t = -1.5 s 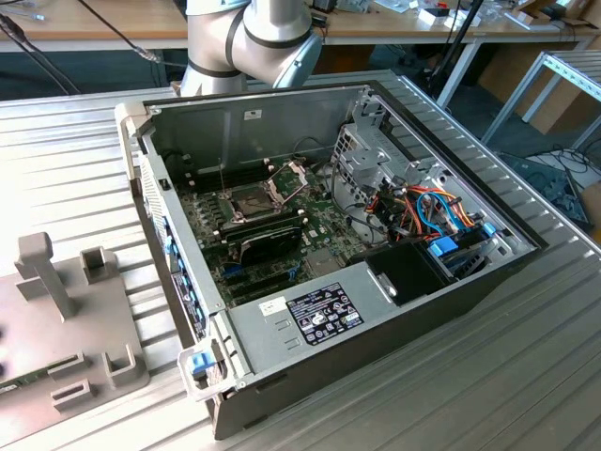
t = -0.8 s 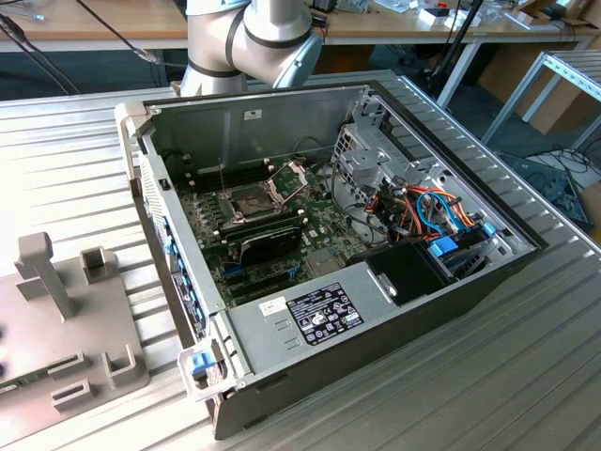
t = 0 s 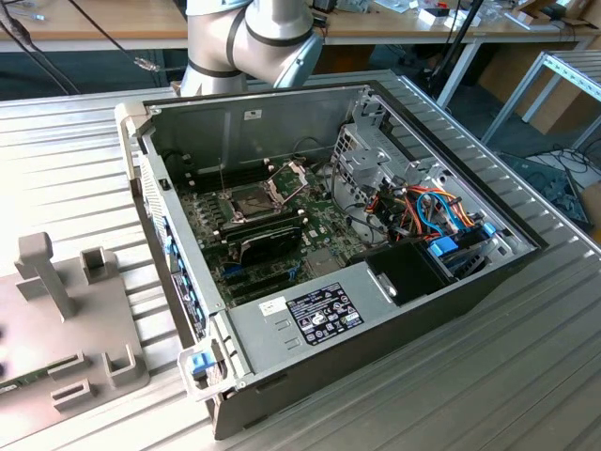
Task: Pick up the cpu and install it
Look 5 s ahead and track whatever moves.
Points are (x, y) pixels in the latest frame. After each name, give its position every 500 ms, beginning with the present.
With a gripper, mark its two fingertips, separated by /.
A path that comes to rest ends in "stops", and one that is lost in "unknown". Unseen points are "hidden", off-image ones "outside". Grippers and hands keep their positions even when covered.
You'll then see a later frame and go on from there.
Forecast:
silver square CPU: hidden hidden hidden hidden hidden (0, 231) (9, 228) (17, 225) (29, 221) (51, 217) (72, 213)
gripper: outside outside outside outside outside (13, 229)/outside (31, 225)/outside (46, 221)/outside (65, 217)/(5, 229) (84, 213)/(27, 224) (101, 209)/(46, 220)

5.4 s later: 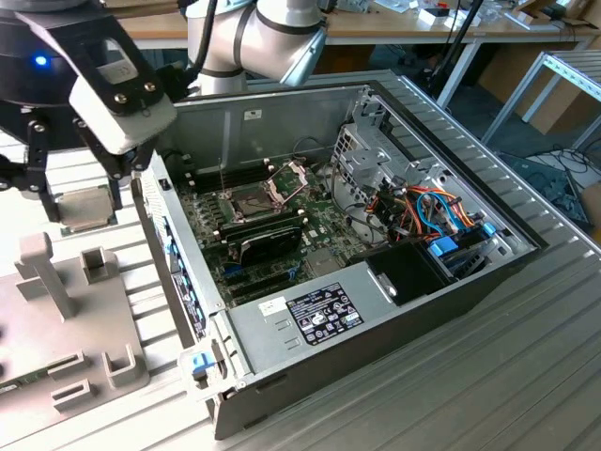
silver square CPU: (85, 210) (108, 205) (128, 201) (145, 197) (167, 193) (189, 188) (212, 183) (233, 179) (259, 174) (281, 169) (300, 166)
gripper: (117, 206)/(63, 216) (134, 202)/(83, 212) (151, 198)/(101, 208) (167, 194)/(120, 203) (184, 190)/(138, 199) (205, 186)/(161, 194) (228, 180)/(187, 188) (249, 176)/(209, 184) (271, 171)/(234, 178) (295, 166)/(260, 172) (310, 162)/(277, 169)

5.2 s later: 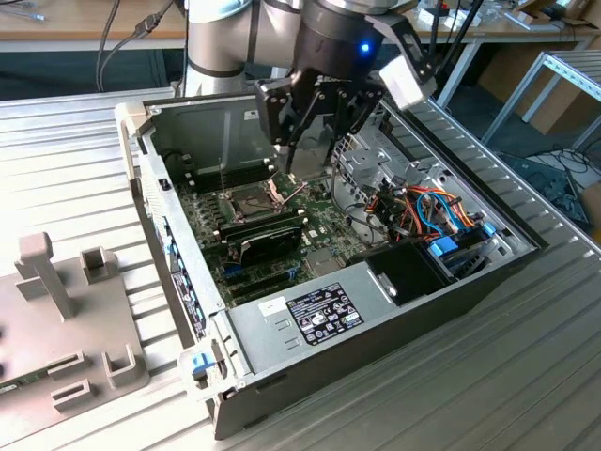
silver square CPU: (307, 164) (324, 160) (328, 157) (323, 155) (312, 151) (304, 147) (300, 144) (296, 141) stops
gripper: (317, 161)/(285, 167) (335, 157)/(304, 163) (341, 155)/(310, 161) (336, 152)/(305, 158) (324, 147)/(294, 152) (315, 142)/(285, 147) (310, 139)/(280, 144) stops

